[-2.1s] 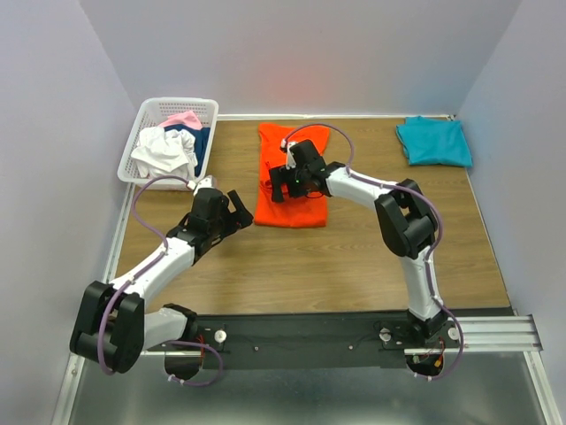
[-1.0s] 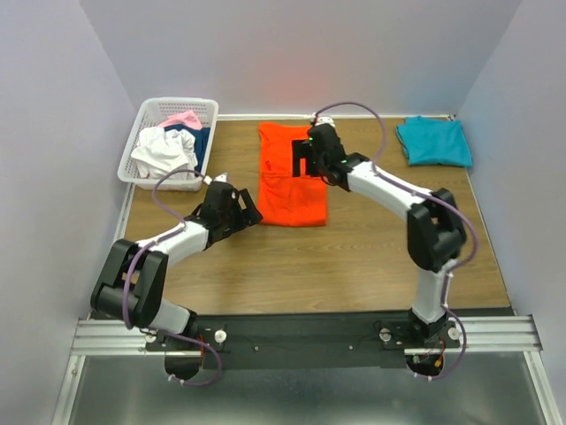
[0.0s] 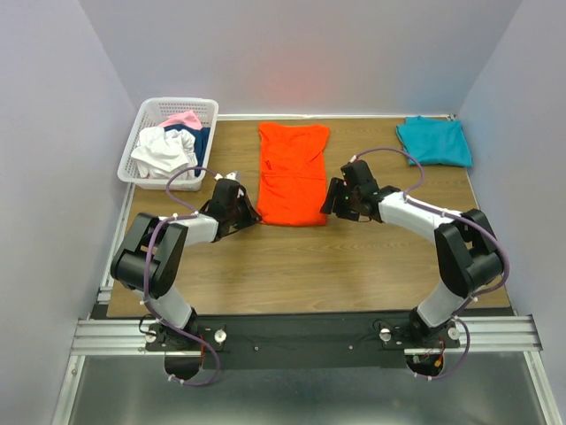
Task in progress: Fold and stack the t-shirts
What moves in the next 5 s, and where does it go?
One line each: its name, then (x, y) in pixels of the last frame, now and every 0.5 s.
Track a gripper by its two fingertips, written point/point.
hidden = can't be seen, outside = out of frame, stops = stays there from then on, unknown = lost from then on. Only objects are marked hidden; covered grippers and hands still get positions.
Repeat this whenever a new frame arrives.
orange t-shirt: (293, 174) (293, 174) (292, 188) (289, 213) (283, 219) (279, 220) (280, 216) (279, 210) (279, 208) stops
robot's left gripper: (261, 218)/(261, 218) (260, 218)/(260, 218) (257, 233)/(257, 233) (244, 238)/(244, 238) (230, 224)/(230, 224) (234, 204)/(234, 204) (245, 177)/(245, 177) (254, 170)/(254, 170) (237, 173)/(261, 162) (219, 203)/(243, 190) (209, 223)/(233, 209)
robot's right gripper: (322, 210)/(338, 215) (323, 223)/(329, 225) (325, 235)/(325, 235) (314, 262)/(314, 262) (314, 255)/(314, 255) (320, 229)/(320, 229) (326, 206)/(326, 206) (325, 194)/(325, 194) (317, 181)/(338, 188) (298, 207)/(322, 205) (291, 210)/(315, 205)

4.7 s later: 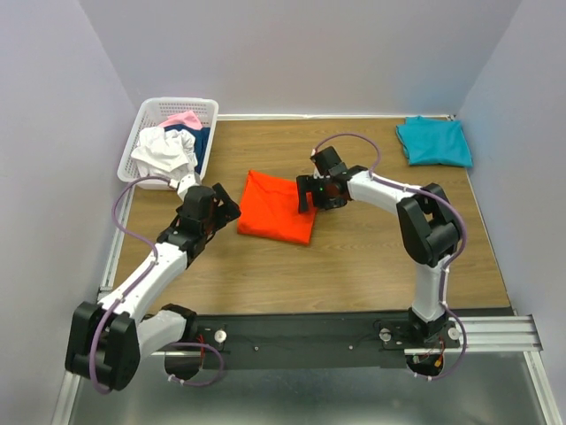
orange t-shirt: (278, 208) (272, 209) (282, 203) (298, 196) (356, 168) (396, 144) (412, 138) (422, 128) (430, 125) (434, 135) (441, 140)
robot's left gripper: (213, 219)/(236, 205) (208, 226)/(232, 212) (207, 228)/(231, 213) (207, 227)/(231, 213) (204, 223)/(227, 208) (198, 222)/(222, 205) (197, 219)/(221, 201) (195, 220)/(219, 203) (194, 220)/(218, 202) (197, 220)/(221, 203) (200, 217)/(224, 200)
robot's right gripper: (300, 211)/(324, 208) (285, 212)/(307, 206) (290, 209)/(293, 209) (312, 195)/(315, 194) (368, 161)/(370, 159) (406, 133)/(409, 131) (425, 122)/(427, 120) (432, 111)/(435, 109) (437, 106)/(440, 104) (440, 118)/(443, 116) (439, 128)/(458, 116)

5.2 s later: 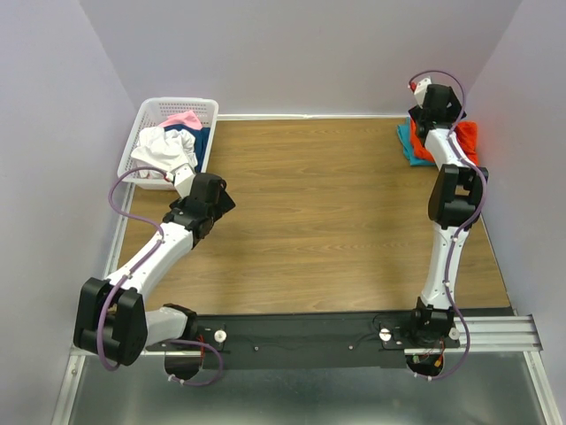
robot's left gripper: (201, 217)/(224, 201) (201, 215)/(225, 198) (205, 206)/(229, 191) (209, 205)/(233, 191) (210, 203)/(234, 189) (211, 204)/(235, 190) (212, 204)/(236, 190) (211, 201)/(235, 188) (212, 202)/(237, 188) (213, 203)/(237, 190) (210, 208)/(234, 194)
robot's right gripper: (435, 126)/(460, 113) (433, 117)/(461, 111) (423, 115)/(446, 130) (419, 134)/(438, 149) (416, 128)/(436, 142) (412, 140)/(431, 146) (404, 140)/(429, 143) (413, 128)/(436, 139) (429, 114)/(449, 128) (444, 95)/(462, 111) (423, 98)/(446, 109)

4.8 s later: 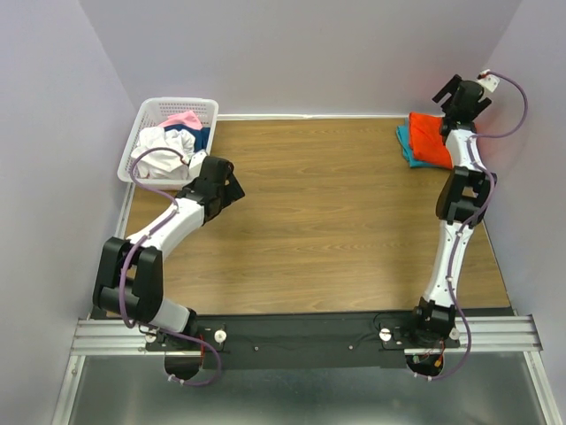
robot's right gripper: (441, 93)/(461, 108) (402, 112)/(422, 117) (408, 135)/(423, 137) (410, 141)/(423, 141) (421, 135)/(423, 135) (420, 131)/(423, 131) (414, 136)/(423, 135) (419, 136)/(422, 136) (418, 130)/(420, 130) (403, 140)/(418, 138) (395, 132)/(421, 132)

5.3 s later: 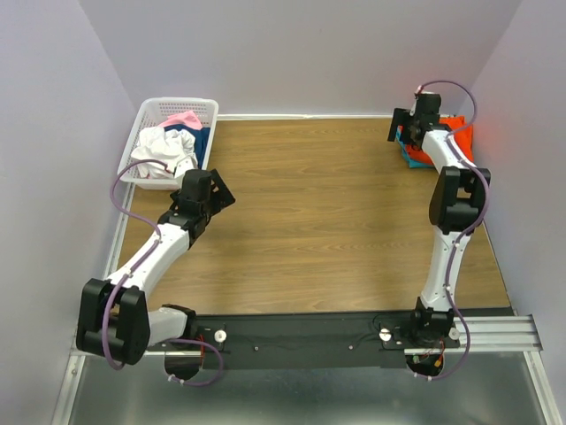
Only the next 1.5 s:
robot's right gripper: (391, 138)/(416, 142) (385, 146)/(409, 152) (406, 146)/(433, 157) (406, 198)/(427, 215)

